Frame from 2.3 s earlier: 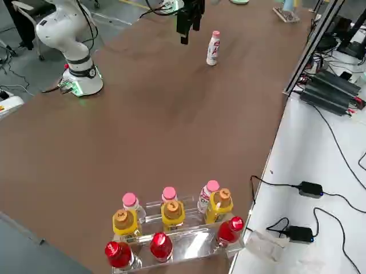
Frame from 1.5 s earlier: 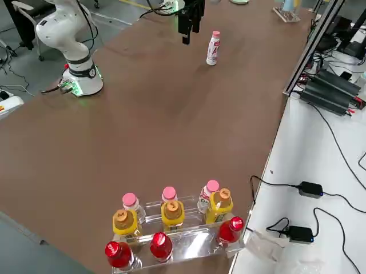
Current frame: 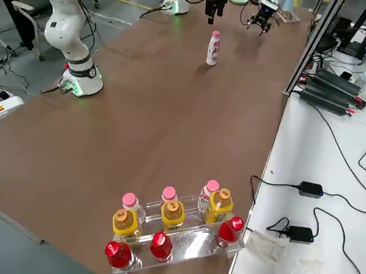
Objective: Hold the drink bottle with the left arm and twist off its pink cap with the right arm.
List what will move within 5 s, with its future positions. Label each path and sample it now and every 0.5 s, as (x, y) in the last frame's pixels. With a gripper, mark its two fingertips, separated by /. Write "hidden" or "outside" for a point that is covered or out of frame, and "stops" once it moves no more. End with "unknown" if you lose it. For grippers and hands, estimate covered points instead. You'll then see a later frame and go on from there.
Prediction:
left gripper: (210, 24)/(220, 16) (211, 25)/(220, 19) (211, 27)/(221, 22) (211, 29)/(221, 25) (211, 32)/(220, 27) (210, 34)/(220, 29) stops
right gripper: (248, 29)/(260, 35) (229, 41)/(242, 49) (221, 45)/(234, 52) (216, 46)/(230, 53) (213, 47)/(226, 54) (209, 47)/(223, 55) (207, 48)/(220, 56) (204, 49)/(217, 56) (205, 50)/(217, 56) stops

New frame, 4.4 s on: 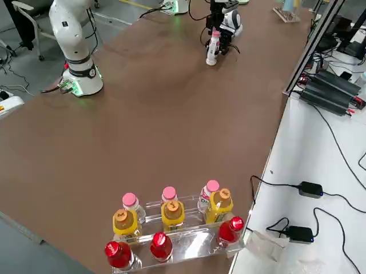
left gripper: (210, 35)/(218, 30) (210, 35)/(218, 30) (210, 34)/(218, 30) (210, 34)/(218, 30) (211, 35)/(219, 30) (213, 35)/(220, 31) (214, 36)/(221, 32) (216, 36)/(221, 32) (218, 36)/(221, 32) stops

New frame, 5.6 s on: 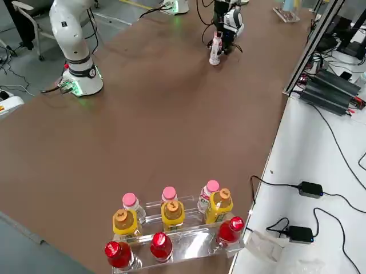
pink bottle cap: (218, 34) (218, 34) (218, 32) (219, 30) (221, 34) (219, 54) (217, 74) (216, 86) stops
left gripper: (220, 37)/(218, 31) (219, 37)/(217, 31) (220, 35)/(217, 30) (222, 32)/(217, 29) (224, 34)/(219, 31) (223, 50)/(220, 46) (221, 66)/(221, 62) (222, 77)/(224, 72) (228, 81)/(231, 75) (234, 84)/(237, 79) (208, 48)/(216, 37)
right gripper: (210, 50)/(220, 55) (210, 50)/(220, 55) (210, 50)/(220, 54) (210, 50)/(221, 55) (212, 49)/(224, 54) (222, 40)/(235, 45) (232, 31)/(245, 37) (238, 26)/(252, 31) outside outside outside

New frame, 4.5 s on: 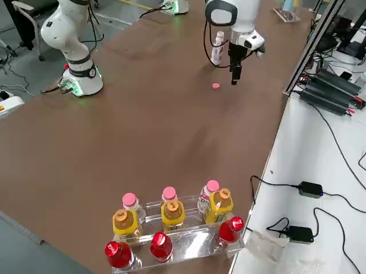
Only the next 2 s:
left gripper: (234, 84)/(237, 79) (208, 48)/(216, 37) (187, 26)/(199, 12) (174, 24)/(189, 11) (161, 22)/(179, 9)

